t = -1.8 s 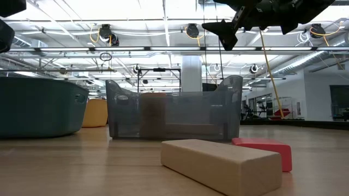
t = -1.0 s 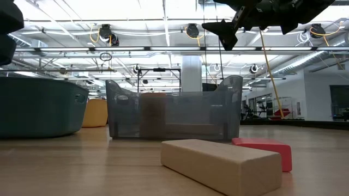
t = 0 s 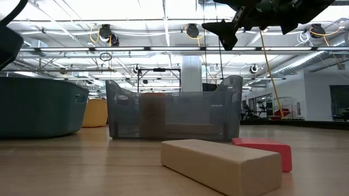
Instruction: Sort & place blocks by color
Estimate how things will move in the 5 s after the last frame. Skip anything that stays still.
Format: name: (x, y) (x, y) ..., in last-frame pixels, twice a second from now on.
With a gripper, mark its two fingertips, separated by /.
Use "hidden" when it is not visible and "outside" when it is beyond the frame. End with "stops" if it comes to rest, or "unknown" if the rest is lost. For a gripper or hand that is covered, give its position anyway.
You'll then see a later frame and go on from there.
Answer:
green block: hidden (2, 46) (44, 41) (87, 35) (72, 70) hidden hidden hidden hidden hidden hidden
robot's left gripper: outside outside (88, 28)/(91, 22) (91, 32)/(97, 33) (73, 74)/(81, 75) (76, 93)/(85, 93) (78, 96)/(92, 93) (117, 61)/(124, 52) (114, 28)/(113, 14) (106, 3)/outside outside
robot's right gripper: outside/(203, 24) outside/(203, 24) outside/(203, 24) outside/(203, 24) outside/(203, 24) outside/(203, 24) outside/(203, 24) outside/(203, 24) outside/(203, 24) outside/(203, 21) outside/(202, 1)

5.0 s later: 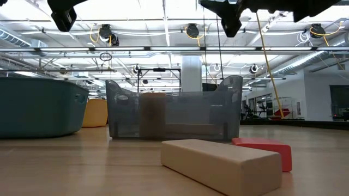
red block: (262, 154) (262, 154) (262, 154) (262, 154) (262, 154) (262, 154) (262, 154) (232, 148) (216, 38) (190, 32) (164, 26)
plain wooden block: (221, 166) (221, 166) (221, 166) (221, 166) (221, 166) (221, 166) (221, 166) (220, 166) (182, 173) stops
robot's left gripper: outside outside outside outside outside outside outside outside outside (102, 4)/outside (120, 32)/(121, 9)
robot's right gripper: outside/(202, 1) outside/(210, 21) outside/(239, 25) outside/(231, 60) (262, 30)/(238, 72) (267, 90)/(242, 111) (263, 93)/(244, 111) (238, 106)/(233, 116) outside/(208, 19) (169, 11)/(172, 16) (155, 17)/(159, 20)

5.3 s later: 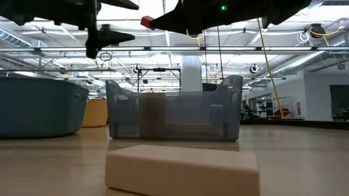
red block: (149, 23) (150, 25) (150, 30) (148, 31) (134, 42) (67, 62) hidden hidden hidden hidden hidden
translucent gray bin: (174, 112) (174, 112) (174, 112) (174, 112) (174, 112) (174, 112) (174, 112) (167, 112) (164, 112) stops
robot's left gripper: (134, 35)/(137, 7) (152, 31)/(157, 6) (153, 33)/(155, 25) (153, 33)/(154, 28) (147, 39)/(149, 34) (73, 61)/(74, 55) (20, 96)/(23, 91) (18, 99)/(26, 87) (16, 99)/(17, 80) (33, 103)/(48, 91) (39, 98)/(48, 83)
robot's right gripper: (156, 24)/(159, 25) (157, 28)/(160, 27) (157, 30)/(160, 29) (156, 32)/(161, 33) (171, 19)/(178, 26) outside/(193, 17) outside/(189, 33) outside/(191, 54) outside/(209, 30) outside/(223, 64) outside/(210, 5)

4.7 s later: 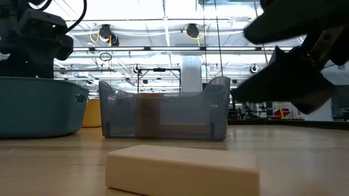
plain wooden block: (182, 173) (182, 173) (180, 172) (171, 168) (165, 166) (165, 166) (166, 161) (143, 17) (174, 39) (181, 90) (184, 116)
robot's left gripper: (38, 101)/(51, 87) (31, 98)/(38, 81) (31, 97)/(35, 80) (22, 93)/(25, 73) (23, 91)/(25, 69) (24, 91)/(24, 69) (25, 91)/(26, 69) (27, 89)/(28, 66) (48, 71)/(46, 40) (90, 35)/outside (100, 17)/outside
robot's right gripper: outside/(232, 55) outside/(210, 10) outside/(210, 36) (218, 11)/(191, 67) outside/(168, 47) (181, 76)/(187, 95) (179, 93)/(190, 108) outside (181, 26)/(185, 31) (186, 79)/(189, 80) (175, 83)/(180, 86)

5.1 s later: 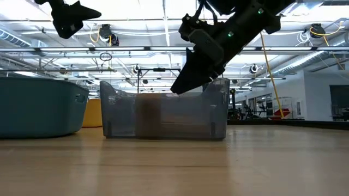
robot's left gripper: (100, 15)/outside (101, 10)/outside (90, 11)/outside (77, 20)/(70, 3) (76, 20)/(69, 3) (74, 26)/(69, 9) (74, 27)/(68, 10) (75, 39)/(70, 23) (88, 47)/(79, 30) (88, 49)/(79, 33) (87, 53)/(79, 38)
robot's right gripper: (174, 83)/(179, 87) (187, 31)/(190, 42) (225, 30)/(226, 44) (238, 47)/(238, 60) (249, 64)/(247, 75) (254, 67)/(252, 77) (256, 63)/(255, 71) (258, 54)/(257, 63) stops

